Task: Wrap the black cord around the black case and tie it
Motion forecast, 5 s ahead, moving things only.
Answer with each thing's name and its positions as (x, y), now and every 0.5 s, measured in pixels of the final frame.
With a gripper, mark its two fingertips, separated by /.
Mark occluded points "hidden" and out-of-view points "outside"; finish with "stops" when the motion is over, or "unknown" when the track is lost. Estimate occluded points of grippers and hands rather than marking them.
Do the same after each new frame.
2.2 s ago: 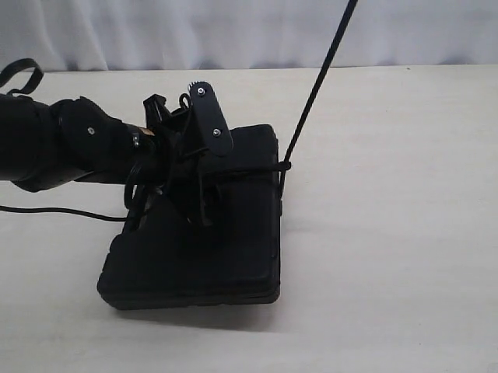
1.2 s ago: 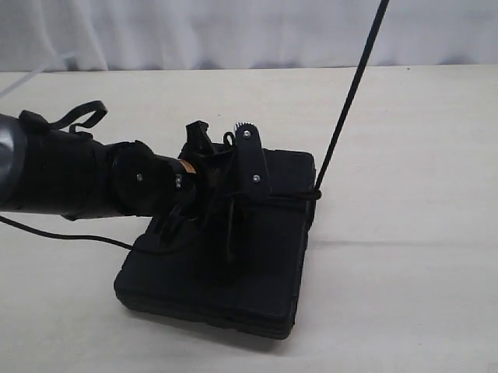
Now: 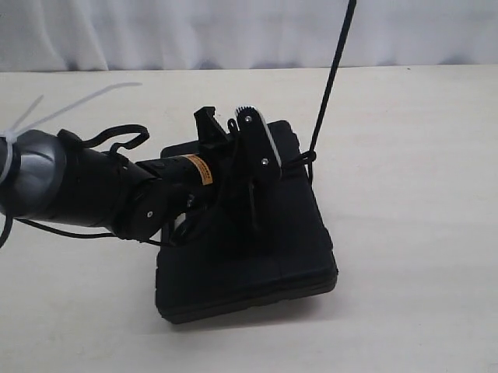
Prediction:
black plastic case: (242, 221) (247, 225) (249, 227) (249, 227) (249, 227) (249, 227) (249, 227) (239, 207) (256, 217) (262, 220) (263, 219)
black cord: (300, 134) (298, 138) (275, 133) (255, 147) (251, 159) (251, 159) (251, 156) (243, 139) (261, 142) (289, 151) (308, 154)
robot's left gripper: (270, 169)/(270, 169) (243, 118)/(243, 118) (230, 92)/(236, 99) (191, 102)/(201, 111) (175, 107)/(184, 116) (171, 102)/(181, 111) (171, 103)/(181, 112) (171, 103)/(181, 112) (218, 111)/(226, 121) (223, 113)/(231, 123) (223, 115)/(230, 125)
robot's right gripper: outside outside outside (351, 11)/outside (281, 128)/(317, 110) (264, 149)/(293, 130) (273, 141)/(276, 139) (279, 96)/(282, 94) (294, 97)/(297, 96) (349, 143)/(372, 142) (389, 147)/(426, 142)

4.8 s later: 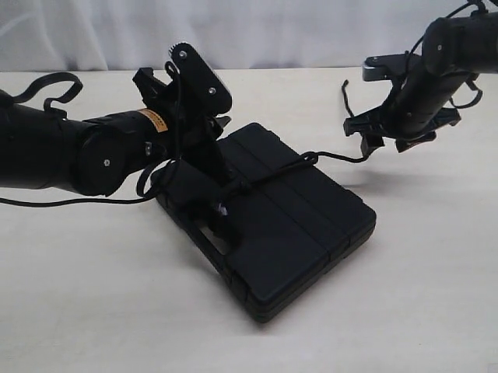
black cord: (307, 157) (308, 154) (308, 154) (311, 154) (314, 153) (318, 153) stops
robot's left gripper: (223, 114)/(231, 124) (223, 115)/(230, 125) (223, 112)/(231, 122) (223, 112)/(231, 121) (223, 115)/(230, 125) (204, 70)/(215, 81) (74, 1)/(74, 1) outside outside outside outside
robot's right gripper: (363, 153)/(397, 150) (395, 92)/(417, 91) (340, 117)/(363, 117) (379, 139)/(381, 140) (370, 99)/(401, 114) (445, 17)/(455, 19) outside stops

